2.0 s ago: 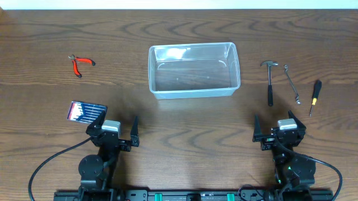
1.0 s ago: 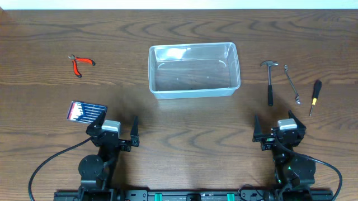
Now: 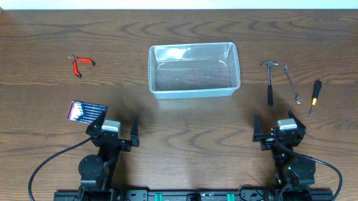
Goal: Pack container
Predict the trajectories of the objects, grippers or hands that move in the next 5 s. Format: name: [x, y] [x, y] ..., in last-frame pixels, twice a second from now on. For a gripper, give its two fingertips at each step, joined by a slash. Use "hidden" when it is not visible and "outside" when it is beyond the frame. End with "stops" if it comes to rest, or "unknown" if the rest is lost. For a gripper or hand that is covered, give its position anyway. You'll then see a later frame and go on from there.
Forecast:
robot's left gripper: [105, 112]/[135, 117] [105, 112]/[135, 117] [101, 112]/[131, 113] [88, 119]/[122, 117] [87, 120]/[122, 118] [82, 122]/[118, 119] stops
robot's right gripper: [257, 117]/[287, 112] [256, 117]/[287, 112] [260, 111]/[291, 108] [265, 107]/[298, 104] [269, 89]/[300, 93] [266, 66]/[295, 68] [264, 72]/[291, 72] [267, 45]/[295, 45] [261, 64]/[287, 64] [257, 70]/[282, 69] [255, 73]/[279, 71]

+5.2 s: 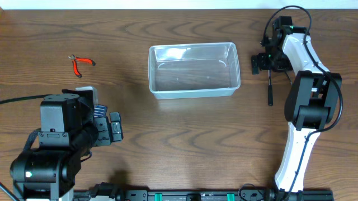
robot's right gripper: [254, 73]/[278, 72] [258, 74]/[282, 71] [258, 74]/[282, 72] [256, 75]/[280, 72] [254, 75]/[277, 73] [257, 75]/[274, 74] [261, 75]/[270, 75] [264, 75]/[267, 75] stops

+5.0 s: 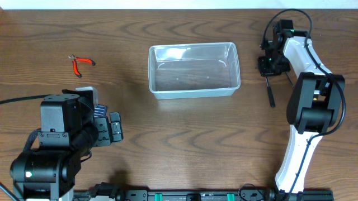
small claw hammer with black grip: [268, 84] [265, 69] hidden hidden [202, 81] [204, 85] stops
robot's right gripper: [266, 76]/[267, 76] [273, 56]/[274, 56] [200, 60]/[200, 59] [192, 73]/[192, 72] [192, 81]/[192, 80] [192, 84]/[194, 75] [256, 23]/[286, 10] [295, 67]/[322, 64] [285, 85]/[309, 83] [283, 93]/[305, 91] [286, 87]/[302, 85]

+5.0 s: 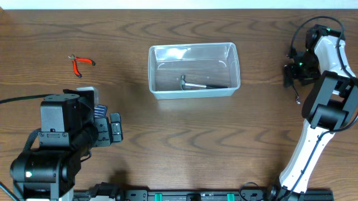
silver double-ended wrench: [292, 84] [293, 85] [294, 85] [293, 85] [270, 70] [219, 43] [196, 64] [196, 70] [195, 76] [195, 79] [195, 79]
robot's right gripper: [286, 87]/[302, 85] [290, 86]/[296, 85] [291, 86]/[294, 86] [292, 86]/[292, 86] [288, 67]/[288, 67] [206, 42]/[206, 42] [194, 73]/[194, 73] [195, 81]/[195, 72] [233, 34]/[259, 12] [328, 64]/outside [321, 77]/[350, 89]

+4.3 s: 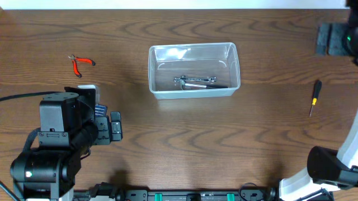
robot's right gripper: [320, 42]/outside [329, 74]/outside [310, 83]/[337, 93] [309, 87]/[335, 96] [303, 89]/[327, 97] [303, 89]/[327, 97] [303, 89]/[326, 98] [306, 92]/[322, 97] [310, 93]/[317, 96] [312, 94]/[315, 95] [311, 95]/[314, 96]

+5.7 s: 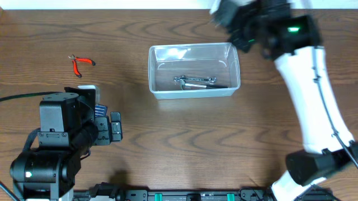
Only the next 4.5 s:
robot's left gripper: [82, 118]/[118, 117] [82, 118]/[118, 117] [82, 118]/[118, 117] [81, 117]/[117, 116] [41, 77]/[76, 63] [46, 79]/[72, 67] [55, 73]/[79, 63] [55, 66]/[78, 57] [60, 73]/[82, 64] [62, 74]/[81, 65]
robot's right gripper: [224, 31]/[226, 27] [195, 77]/[195, 74] [198, 83]/[198, 76] [198, 76]/[203, 59] [279, 20]/[312, 11] [292, 32]/[324, 29] [291, 38]/[323, 35] [291, 39]/[323, 36] [291, 41]/[323, 38] [292, 43]/[323, 41]

